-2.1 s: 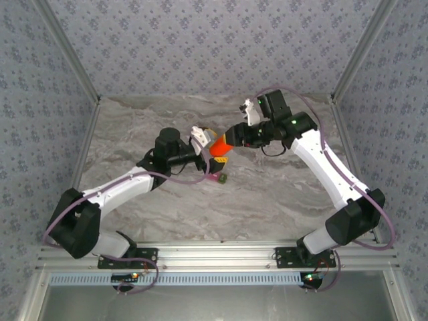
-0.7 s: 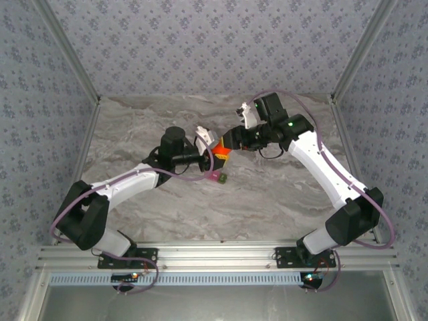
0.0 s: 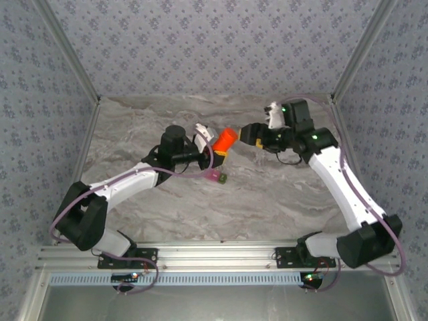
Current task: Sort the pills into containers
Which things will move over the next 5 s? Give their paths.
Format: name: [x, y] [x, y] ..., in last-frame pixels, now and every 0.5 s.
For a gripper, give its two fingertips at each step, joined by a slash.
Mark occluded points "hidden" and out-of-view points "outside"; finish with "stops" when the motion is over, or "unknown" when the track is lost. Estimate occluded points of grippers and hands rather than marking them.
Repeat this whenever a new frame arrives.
robot's right gripper: [238, 137]/[252, 143] [227, 130]/[241, 137] [222, 132]/[233, 137] [220, 135]/[228, 135] [226, 136]/[238, 138] [219, 129]/[232, 137] [217, 135]/[226, 139] [215, 138]/[224, 136] [235, 129]/[247, 136] [220, 134]/[233, 141] [221, 138]/[229, 141]

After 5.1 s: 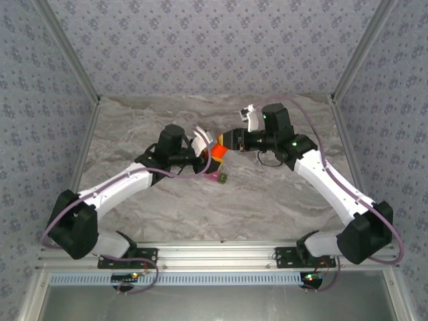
robot's right gripper: [220, 140]/[228, 140] [233, 137]/[243, 138] [222, 134]/[236, 139] [222, 138]/[230, 141] [228, 141]/[236, 139] [229, 134]/[243, 140] [222, 136]/[236, 142] [219, 137]/[232, 143] [222, 138]/[231, 141] [222, 140]/[232, 137] [232, 128]/[244, 136]

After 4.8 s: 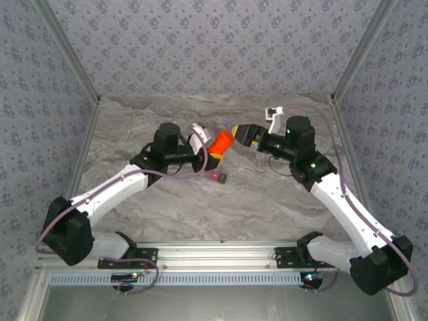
robot's right gripper: [233, 130]/[245, 134] [222, 130]/[235, 137] [222, 133]/[232, 138] [224, 137]/[231, 135] [232, 131]/[244, 133] [220, 135]/[233, 140] [223, 137]/[230, 137] [226, 139]/[231, 135] [227, 131]/[239, 134] [222, 135]/[231, 137] [224, 137]/[229, 134]

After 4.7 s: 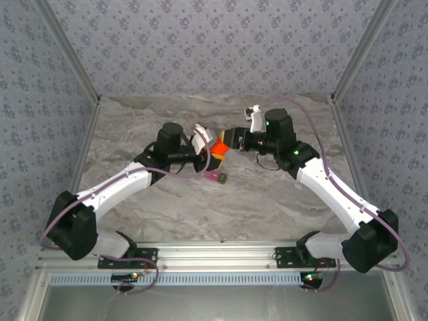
robot's right gripper: [222, 135]/[230, 136] [222, 138]/[231, 133] [233, 127]/[247, 133] [222, 134]/[235, 140] [222, 135]/[230, 135] [221, 134]/[228, 131] [230, 131]/[244, 135] [222, 130]/[236, 136] [223, 134]/[230, 136] [227, 136]/[231, 134] [230, 129]/[241, 128]

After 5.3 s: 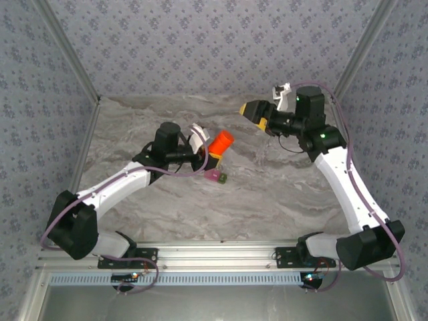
orange pill bottle: [219, 145] [219, 145] [218, 145] [218, 146] [217, 147] [217, 148] [216, 145] [210, 145] [200, 147] [195, 143] [191, 140]
orange bottle cap: [226, 136] [226, 136] [226, 136] [225, 137] [225, 137] [225, 138] [234, 128] hidden hidden hidden [280, 173]
robot's left gripper: [216, 147]/[221, 157] [216, 148]/[221, 158] [215, 147]/[221, 157] [215, 147]/[221, 157] [215, 148]/[220, 158] [216, 149]/[221, 159] [215, 148]/[221, 157] [209, 146]/[215, 156] [198, 150]/[206, 159] [196, 149]/[205, 157] [185, 142]/[195, 148]
robot's right gripper: [241, 111]/[252, 120] [221, 130]/[233, 141] [219, 135]/[229, 143] [218, 134]/[228, 143] [219, 136]/[227, 142] [221, 142]/[226, 138] [233, 128]/[237, 128] [265, 146]/[274, 150] [275, 168]/[286, 172] [267, 164]/[286, 170] [234, 169]/[251, 172]

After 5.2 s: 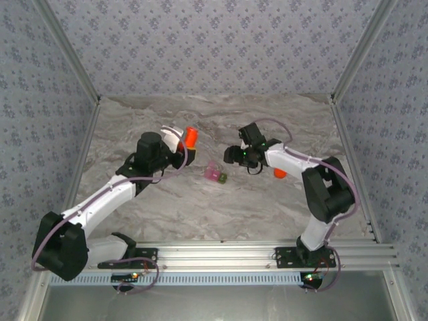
orange pill bottle: [189, 138] [187, 138] [184, 137] [183, 136] [183, 136] [183, 136] [181, 144] [193, 169] [194, 173] stops
robot's left gripper: [184, 143]/[194, 149] [179, 142]/[190, 147] [178, 142]/[189, 147] [178, 141]/[189, 146] [177, 141]/[188, 146] [177, 141]/[188, 146] [177, 149]/[187, 155] [187, 173]/[196, 180] [187, 175]/[196, 184] stops
robot's right gripper: [227, 159]/[241, 162] [212, 175]/[226, 176] [203, 187]/[218, 187] [205, 187]/[220, 188] [207, 182]/[222, 184] [208, 176]/[223, 178] [219, 162]/[233, 165] [225, 160]/[234, 163] [220, 161]/[228, 164] [218, 163]/[227, 167] [217, 166]/[226, 169]

